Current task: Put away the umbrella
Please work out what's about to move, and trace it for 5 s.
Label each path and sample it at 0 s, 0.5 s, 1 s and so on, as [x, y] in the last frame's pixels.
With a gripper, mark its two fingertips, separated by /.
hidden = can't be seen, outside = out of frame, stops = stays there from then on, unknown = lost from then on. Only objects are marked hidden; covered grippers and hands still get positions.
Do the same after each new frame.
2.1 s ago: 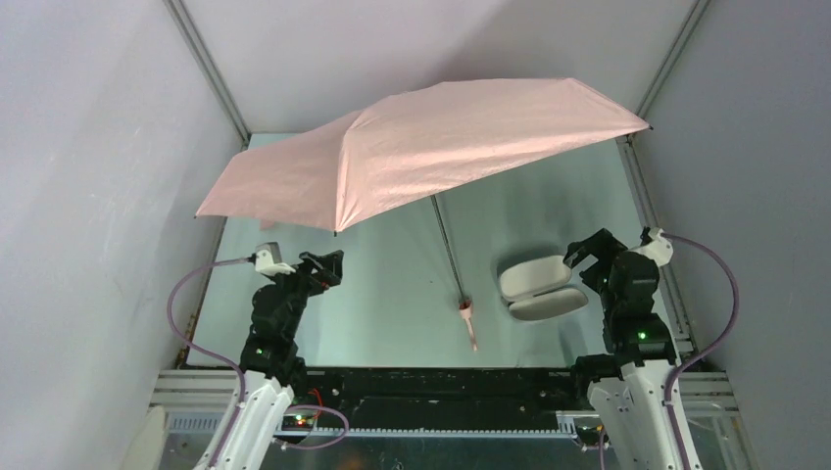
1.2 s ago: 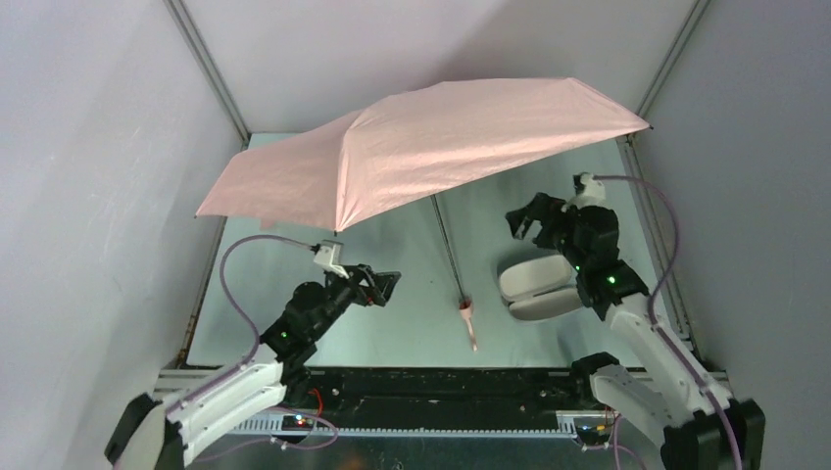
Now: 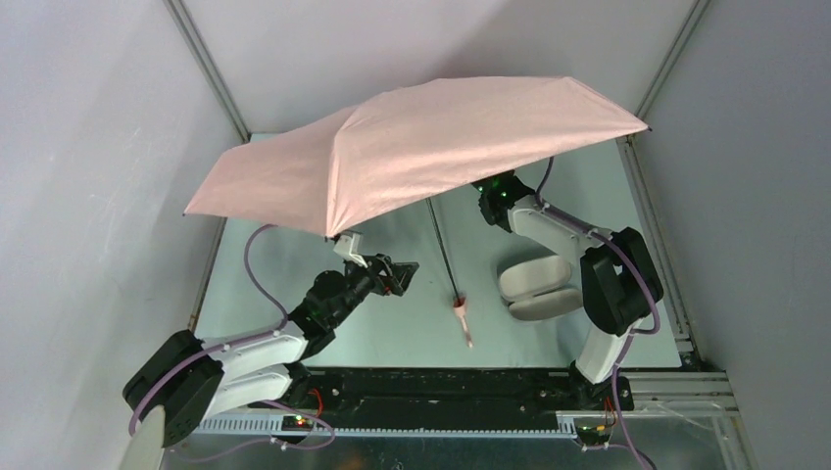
pink folding umbrella: [405, 154] [413, 138] [400, 126] [408, 133] [415, 139] [416, 134] [422, 137] [433, 157] [438, 141] [433, 154] [416, 205]
robot's left gripper: [390, 257]/[416, 263] [404, 243]/[430, 248] [430, 246]/[430, 246] [436, 251]/[436, 251] [440, 255]/[440, 255] [441, 253]/[441, 253] [436, 235]/[436, 235] [433, 243]/[433, 243] [433, 258]/[433, 258] [433, 248]/[433, 248] [431, 226]/[431, 226]
robot's right gripper: [413, 139]/[413, 139] [418, 126]/[418, 126] [421, 122]/[433, 124] [424, 117]/[433, 123] [416, 108]/[421, 111] [417, 109]/[417, 110] [424, 93]/[424, 93] [436, 110]/[436, 111] [434, 127]/[435, 127] [411, 172]/[413, 172] [403, 211]/[407, 208]

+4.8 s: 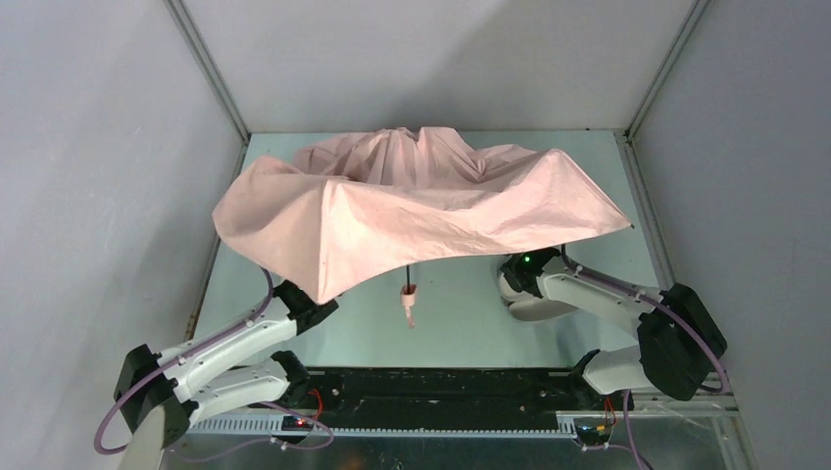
pink folding umbrella: [413, 208] [424, 199] [413, 166] [423, 145] [427, 139] [455, 152] [476, 157] [486, 157] [488, 164] [472, 177] [453, 198]
robot's left gripper: [429, 222]/[429, 222] [438, 227]/[438, 227] [419, 194]/[419, 194] [438, 194]/[438, 194] [443, 185]/[443, 185] [452, 204]/[452, 204] [486, 210]/[486, 210] [480, 240]/[492, 242] [466, 274]/[471, 275] [433, 249]/[439, 249] [420, 258]/[427, 256]
robot's right gripper: [400, 208]/[401, 206] [408, 211]/[420, 204] [428, 206]/[434, 204] [434, 197]/[440, 195] [443, 180]/[448, 179] [460, 162]/[463, 162] [449, 151]/[454, 152] [455, 148]/[456, 149] [450, 147]/[455, 151] [432, 213]/[446, 221] [420, 266]/[439, 270]

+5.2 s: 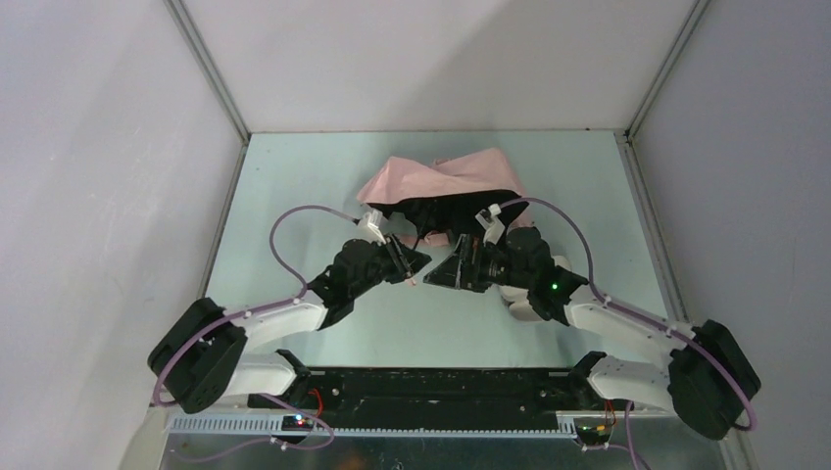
pink folding umbrella: [448, 205] [455, 221] [458, 226] [458, 226] [453, 232] [452, 230] [451, 232] [445, 235] [444, 234] [444, 241] [444, 242]
robot's left gripper: [423, 259]/[429, 257] [422, 281]/[439, 278] [360, 214]/[389, 206] [377, 207]/[401, 198] [396, 228]/[410, 221] [372, 210]/[393, 199] [400, 214]/[409, 209] [418, 221]/[423, 219] [405, 262]/[416, 256] [383, 252]/[401, 244] [374, 233]/[398, 225]
robot's right gripper: [425, 277]/[444, 280] [499, 205]/[525, 212] [507, 198]/[539, 208] [489, 210]/[515, 223] [456, 212]/[480, 225] [506, 195]/[531, 209] [450, 219]/[476, 231] [423, 219]/[454, 226] [430, 228]/[460, 228] [428, 243]/[460, 239] [435, 219]/[470, 217]

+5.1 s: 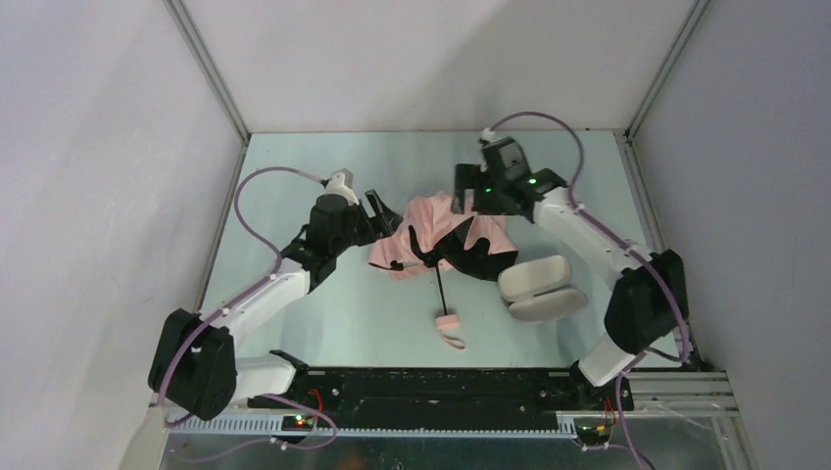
pink folding umbrella: [444, 241] [444, 242] [441, 243] [431, 250] [432, 265] [428, 266] [433, 263] [435, 269] [438, 277] stops
robot's left gripper: [375, 226]/[400, 218] [392, 231]/[410, 225] [395, 240]/[406, 236] [411, 236]/[415, 235] [418, 256]/[419, 255] [391, 273]/[407, 271] [361, 273]/[386, 268] [368, 277]/[394, 270] [389, 262]/[401, 259] [408, 266]/[410, 265] [420, 272]/[420, 272]
robot's right gripper: [454, 209]/[489, 209] [490, 206]/[516, 218] [449, 217]/[470, 229] [414, 239]/[444, 242] [422, 264]/[455, 261] [423, 264]/[434, 263] [432, 257]/[441, 256] [425, 270]/[440, 267] [420, 269]/[455, 264] [428, 259]/[463, 258] [422, 271]/[456, 269]

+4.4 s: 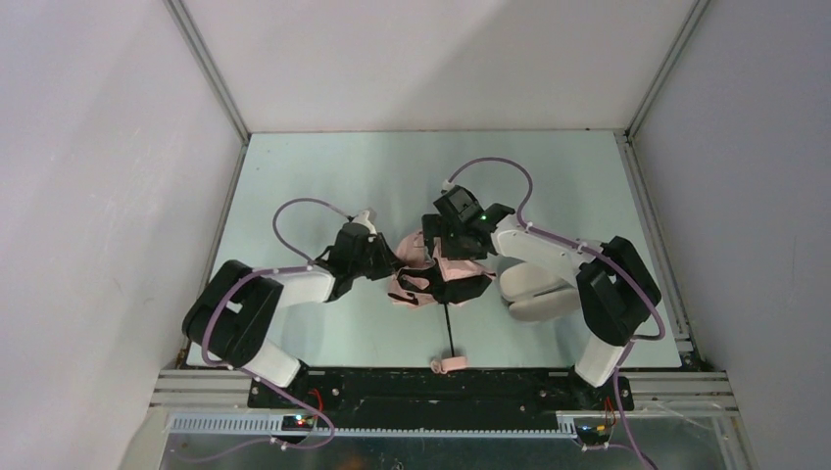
pink folding umbrella: [440, 277] [440, 277] [440, 278] [441, 278] [443, 278] [441, 278] [436, 277] [435, 259] [428, 209] [415, 212] [415, 255]
robot's left gripper: [401, 265]/[404, 265] [421, 272]/[421, 272] [395, 274]/[410, 273] [403, 282]/[408, 281] [420, 278]/[420, 278] [416, 283]/[417, 283] [401, 289]/[407, 288] [373, 282]/[385, 281] [370, 267]/[390, 267] [351, 243]/[373, 245] [345, 255]/[367, 257]
robot's right gripper: [429, 258]/[464, 257] [421, 270]/[455, 269] [422, 274]/[456, 268] [420, 274]/[454, 270] [415, 279]/[448, 276] [421, 281]/[456, 276] [424, 280]/[443, 276] [427, 259]/[437, 256] [422, 210]/[432, 206] [407, 184]/[417, 176] [404, 272]/[412, 266]

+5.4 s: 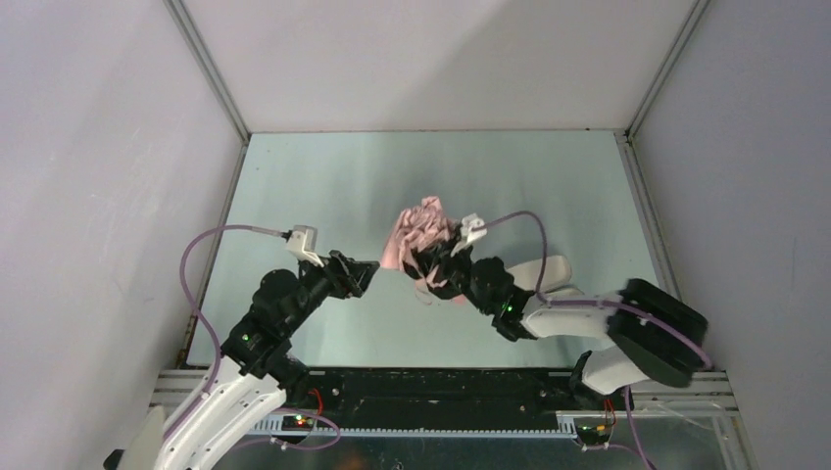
pink folding umbrella: [425, 247] [448, 248] [455, 238] [452, 228] [463, 223] [497, 225] [487, 233] [478, 240] [474, 244] stops
robot's left gripper: [354, 259]/[377, 262] [382, 258]/[403, 264] [409, 271]/[426, 289] [426, 267]/[443, 288] [452, 269]/[452, 269] [416, 256]/[416, 256] [402, 258]/[416, 267] [417, 244]/[439, 265] [425, 254]/[444, 289] [430, 237]/[447, 275] [453, 257]/[457, 272]
robot's right gripper: [414, 246]/[423, 243] [444, 240]/[451, 245] [449, 233]/[454, 241] [442, 219]/[446, 227] [449, 214]/[452, 222] [498, 217]/[503, 226] [501, 215]/[504, 224] [474, 230]/[479, 239] [468, 238]/[473, 247] [463, 245]/[469, 254] [459, 251]/[465, 260]

